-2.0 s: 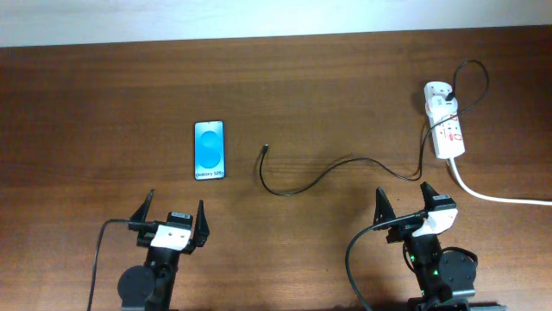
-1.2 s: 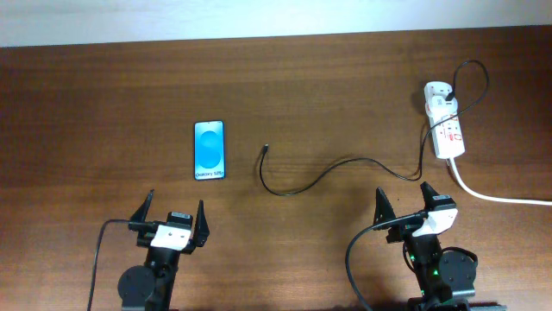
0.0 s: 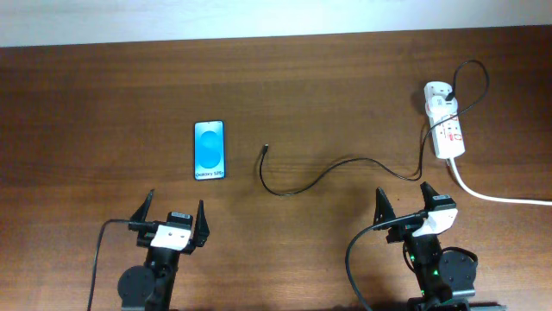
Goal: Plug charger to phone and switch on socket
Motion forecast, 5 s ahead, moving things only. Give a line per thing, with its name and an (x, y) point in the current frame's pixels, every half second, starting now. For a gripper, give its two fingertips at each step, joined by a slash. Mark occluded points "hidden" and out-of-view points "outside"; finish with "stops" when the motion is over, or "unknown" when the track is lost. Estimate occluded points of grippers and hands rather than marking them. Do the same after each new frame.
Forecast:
robot's left gripper: (153, 192)/(199, 202) (153, 192)/(199, 201) (150, 189)/(198, 196) (159, 152)/(205, 164) (185, 127)/(223, 137) (185, 124)/(223, 128) (177, 137)/(215, 135) (191, 145)/(227, 144) (191, 150)/(227, 148) (192, 151)/(227, 149) (196, 152)/(224, 150)

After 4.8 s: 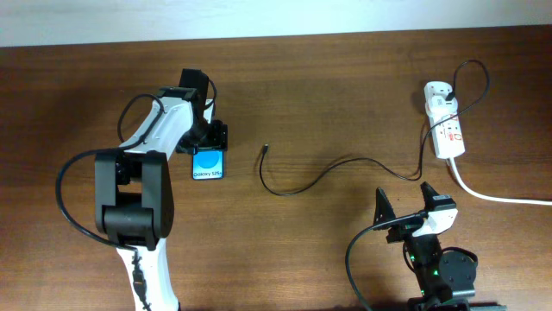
blue-screen Galaxy phone: (208, 149) (209, 137) (213, 129) (227, 135) (232, 137) (233, 132) stops
robot's left gripper: (196, 151)/(224, 150) (197, 138)/(225, 136) (196, 130)/(224, 123) (224, 141)/(247, 124) (229, 150)/(250, 128) (229, 148)/(243, 118) (236, 143)/(247, 112) (238, 142)/(248, 111) (238, 142)/(247, 110) (236, 144)/(246, 113) (234, 145)/(245, 115)

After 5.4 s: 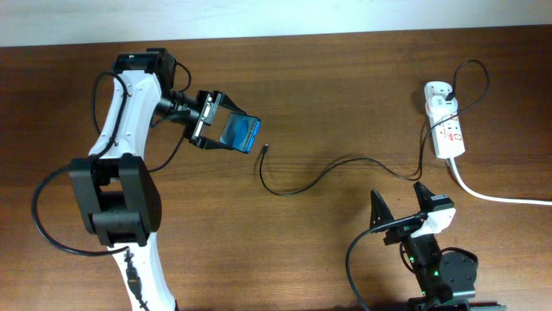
blue-screen Galaxy phone: (233, 129) (233, 129) (233, 129) (233, 129) (243, 128) (255, 126) (258, 126) (258, 125) (260, 126) (261, 126) (267, 125)
robot's left gripper: (233, 146)/(244, 115) (233, 146)/(244, 115) (233, 146)/(244, 115) (233, 146)/(244, 115) (233, 142)/(245, 112) (248, 136)/(267, 111) (251, 139)/(268, 112) (255, 139)/(272, 112) (256, 140)/(272, 112) (259, 140)/(275, 112) (262, 140)/(277, 112)
robot's right gripper: (374, 191)/(414, 183) (372, 192)/(411, 181) (362, 179)/(399, 166) (358, 166)/(393, 156) (346, 151)/(373, 160) (324, 146)/(348, 157) (305, 135)/(326, 145) (278, 125)/(289, 134) (272, 126)/(279, 130) (276, 126)/(276, 126) (280, 125)/(281, 125)

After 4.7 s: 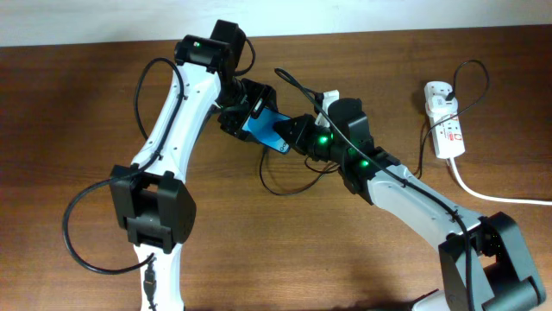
blue-screen Galaxy phone: (261, 126) (271, 124) (298, 125) (326, 117) (333, 80) (308, 74) (296, 72) (289, 69) (282, 65) (212, 76) (189, 86)
robot's left gripper: (259, 140)/(275, 112) (259, 144)/(280, 107) (263, 114)/(292, 85) (262, 104)/(287, 78) (284, 88)/(298, 63) (293, 70)/(308, 47) (297, 56)/(302, 49) (298, 54)/(303, 47) (299, 50)/(300, 49) (216, 68)/(217, 67) (189, 69)/(189, 68)
robot's right gripper: (276, 126)/(276, 126) (284, 123)/(284, 123) (311, 119)/(311, 119) (344, 126)/(344, 127) (345, 84)/(345, 85) (310, 83)/(310, 83) (309, 78)/(309, 78) (301, 78)/(300, 79) (288, 82)/(284, 99) (282, 135)/(307, 151) (278, 144)/(310, 159)

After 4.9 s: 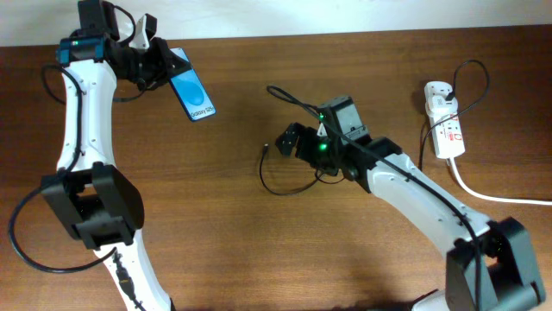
blue-screen Galaxy phone: (189, 85) (191, 91) (194, 93) (193, 92) (198, 92) (228, 96) (258, 99) (271, 93) (279, 85) (287, 76) (287, 76)
black charger cable: (379, 162) (379, 162) (379, 162) (379, 162) (380, 163) (384, 166) (387, 169) (388, 165) (389, 160) (389, 155) (390, 155)
robot's left gripper: (188, 68)/(189, 67) (189, 75)/(190, 74) (195, 77)/(195, 76) (194, 75)/(195, 74) (193, 76)/(194, 75) (230, 71)/(231, 71) (273, 80)/(274, 80) (281, 54)/(281, 53) (290, 52)/(291, 51) (297, 54)/(298, 54) (298, 55)/(298, 54)
robot's right gripper: (278, 142)/(310, 156) (272, 152)/(300, 162) (269, 154)/(287, 161) (256, 154)/(266, 160) (259, 153)/(260, 153) (297, 142)/(297, 142) (288, 177)/(288, 177) (284, 161)/(284, 161) (290, 142)/(290, 142) stops

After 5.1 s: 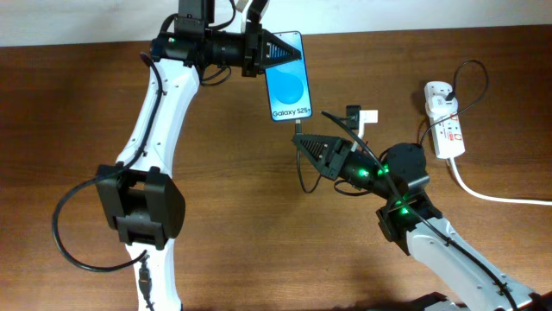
blue-screen Galaxy phone: (287, 76) (296, 77) (294, 76) (292, 76) (292, 76) (294, 77) (297, 78) (286, 89) (271, 113) (268, 146) (260, 145)
black charger cable: (391, 155) (390, 155) (390, 155) (390, 155) (390, 155) (390, 155) (390, 155) (388, 157) (384, 162) (384, 169) (383, 169)
robot's left gripper: (298, 55)/(298, 54) (309, 55)/(309, 55) (305, 53)/(305, 53) (305, 54)/(305, 53) (305, 54)/(305, 53) (308, 55)/(308, 55) (312, 57)/(312, 57) (318, 61)/(318, 61) (280, 97)/(280, 96) (276, 133)/(276, 133) (262, 137)/(275, 130)
robot's right gripper: (296, 138)/(296, 138) (294, 140)/(294, 140) (294, 141)/(294, 141) (296, 139)/(296, 139) (296, 139)/(296, 139) (296, 138)/(296, 138) (296, 139)/(296, 139) (293, 141)/(297, 139) (290, 148)/(301, 148) (294, 153)/(310, 159) (294, 153)/(310, 159)

